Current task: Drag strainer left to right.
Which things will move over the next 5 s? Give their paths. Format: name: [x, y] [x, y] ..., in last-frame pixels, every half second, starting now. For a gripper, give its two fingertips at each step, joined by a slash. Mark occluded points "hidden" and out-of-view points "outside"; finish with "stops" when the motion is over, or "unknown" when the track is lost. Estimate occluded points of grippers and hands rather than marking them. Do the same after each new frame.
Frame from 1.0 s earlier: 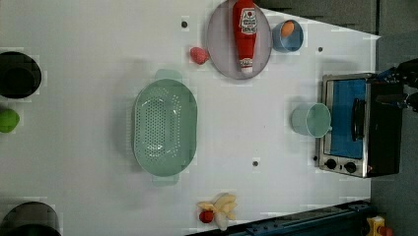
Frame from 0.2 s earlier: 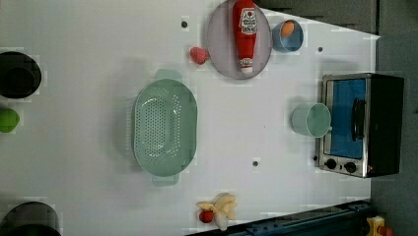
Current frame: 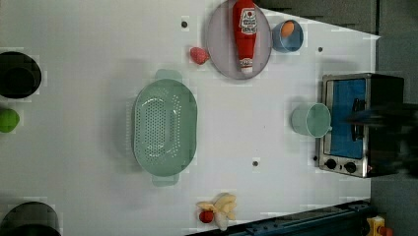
green oval strainer: [165, 127] [165, 127] [165, 127] [167, 127] [175, 128] [171, 123] [190, 127] [214, 122] [241, 120] [260, 120] [275, 121]
black robot gripper: [344, 120]/[374, 166] [222, 133]/[243, 172] [180, 122]/[189, 159] [165, 124]/[171, 157] [170, 121]/[172, 148] [171, 113]/[173, 144] [191, 117]/[194, 147] [217, 110]/[219, 138] [241, 109]/[244, 136] [259, 109]/[262, 135] [273, 109]/[276, 134]

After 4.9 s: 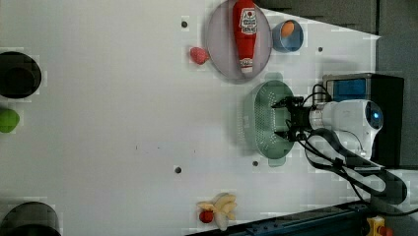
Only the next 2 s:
green oval strainer: [272, 119] [283, 125] stops
black robot gripper: [271, 106]/[274, 132] [278, 115]/[283, 140] [294, 100]/[303, 128] [335, 125]/[348, 152] [356, 138]/[372, 164]

